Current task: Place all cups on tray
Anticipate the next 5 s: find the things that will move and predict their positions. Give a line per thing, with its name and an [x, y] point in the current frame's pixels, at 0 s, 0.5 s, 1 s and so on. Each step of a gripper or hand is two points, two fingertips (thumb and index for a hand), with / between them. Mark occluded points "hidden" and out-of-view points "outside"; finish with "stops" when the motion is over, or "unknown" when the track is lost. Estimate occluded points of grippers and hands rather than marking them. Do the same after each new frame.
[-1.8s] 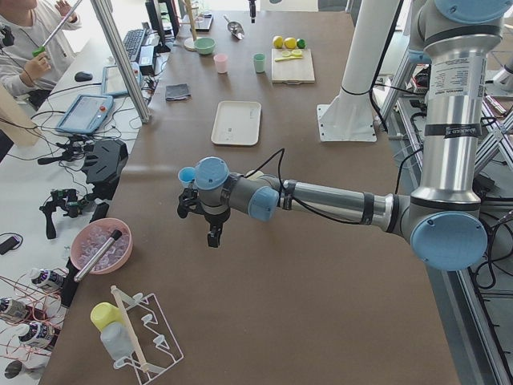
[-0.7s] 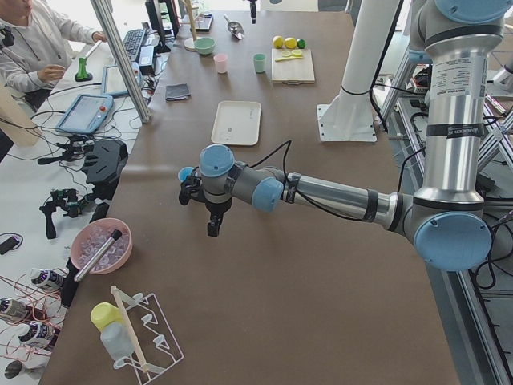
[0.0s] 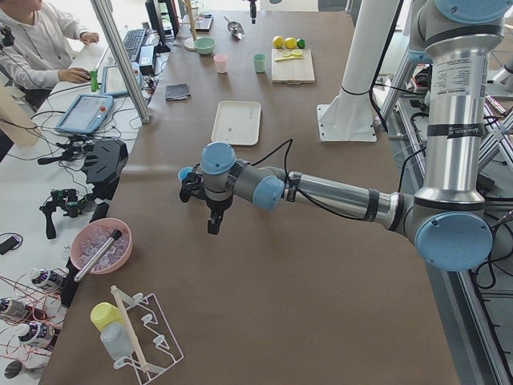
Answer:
green cup: [259, 63] [259, 63] [259, 63] [259, 63] [259, 63] [259, 63] [259, 63] [258, 63] [253, 69] [247, 74] [244, 78]
robot's left gripper: [216, 231]/[223, 207] [218, 233]/[225, 209] [220, 233]/[229, 209] [221, 235]/[229, 211] [219, 236]/[227, 212] [215, 237]/[223, 213] [212, 233]/[220, 209] [214, 226]/[220, 203] [222, 204]/[224, 183] [242, 194]/[244, 176] [253, 193]/[255, 180]
robot's right gripper: [254, 29]/[253, 23] [254, 29]/[253, 23] [255, 29]/[254, 24] [254, 33]/[252, 28] [255, 49]/[254, 45] [257, 58]/[255, 54] [259, 62]/[257, 58] [260, 63]/[259, 61] [255, 63]/[255, 63] [245, 70]/[245, 70] [245, 82]/[245, 81]

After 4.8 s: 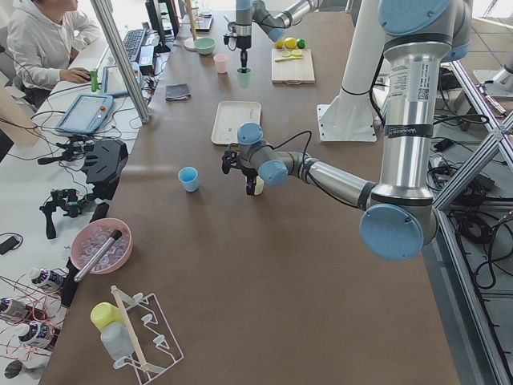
green cup: [244, 78] hidden hidden hidden hidden hidden [251, 101] stops
pink cup: [220, 63] [220, 63] [220, 63] [220, 63] [220, 63] [220, 63] [220, 63] [219, 64] [218, 66] [220, 75] [224, 88]
cream cup: [256, 183] [250, 161] [245, 140] [244, 129] stops
blue cup: [188, 179] [188, 179] [188, 179] [188, 179] [188, 179] [188, 179] [188, 179] [188, 179] [188, 179] [189, 174] [191, 168]
hand (person's right) on the left: [83, 70]/[91, 75] [83, 70]/[91, 75] [83, 70]/[91, 75] [83, 70]/[91, 75] [83, 70]/[91, 75] [79, 67]/[87, 70] [75, 64]/[82, 64] [61, 69]/[68, 72] [46, 75]/[53, 79] [55, 74]/[62, 79] [71, 71]/[79, 76]
robot's left gripper: [251, 195]/[253, 178] [254, 186]/[255, 182] [244, 150]/[244, 149] [243, 130]/[243, 129] [244, 131]/[244, 128] [228, 139]/[230, 124] [214, 150]/[218, 135] [198, 164]/[203, 148] [179, 190]/[186, 173] [185, 190]/[191, 174] [193, 186]/[195, 181]
robot's right gripper: [244, 77]/[244, 77] [247, 87]/[247, 87] [252, 96]/[252, 96] [247, 93]/[248, 90] [233, 69]/[234, 64] [225, 58]/[226, 52] [223, 61]/[225, 54] [225, 65]/[226, 59] [223, 66]/[223, 65] [219, 79]/[219, 79] [225, 91]/[225, 90]

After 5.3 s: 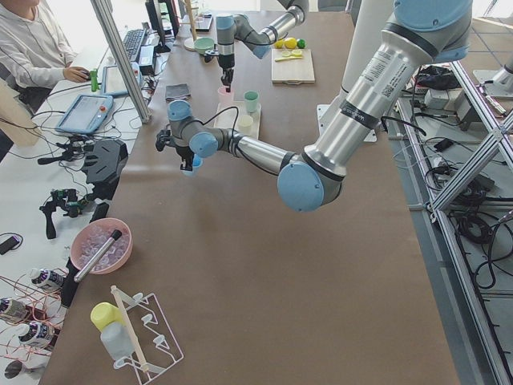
blue cup: [192, 164] [204, 150] [216, 136] [224, 126] stops
hand (person's right) on the left: [82, 69]/[90, 74] [82, 70]/[90, 74] [82, 70]/[90, 75] [82, 70]/[90, 75] [82, 70]/[90, 75] [82, 69]/[90, 75] [77, 68]/[85, 74] [59, 65]/[66, 70] [49, 61]/[56, 65] [44, 57]/[51, 60] [39, 53]/[46, 55]
robot's left gripper: [191, 170]/[191, 170] [207, 139]/[207, 139] [227, 129]/[227, 128] [219, 135]/[220, 125] [206, 168]/[211, 150] [195, 220]/[206, 200] [200, 266]/[214, 241] [206, 275]/[218, 250] [205, 273]/[216, 247] [206, 271]/[218, 245] [207, 268]/[219, 242]
robot's right gripper: [229, 96]/[229, 96] [229, 99]/[232, 96] [229, 90]/[233, 83] [230, 82]/[234, 76] [233, 67]/[236, 62] [241, 46]/[241, 40] [246, 33]/[245, 28] [246, 29]/[245, 23] stops

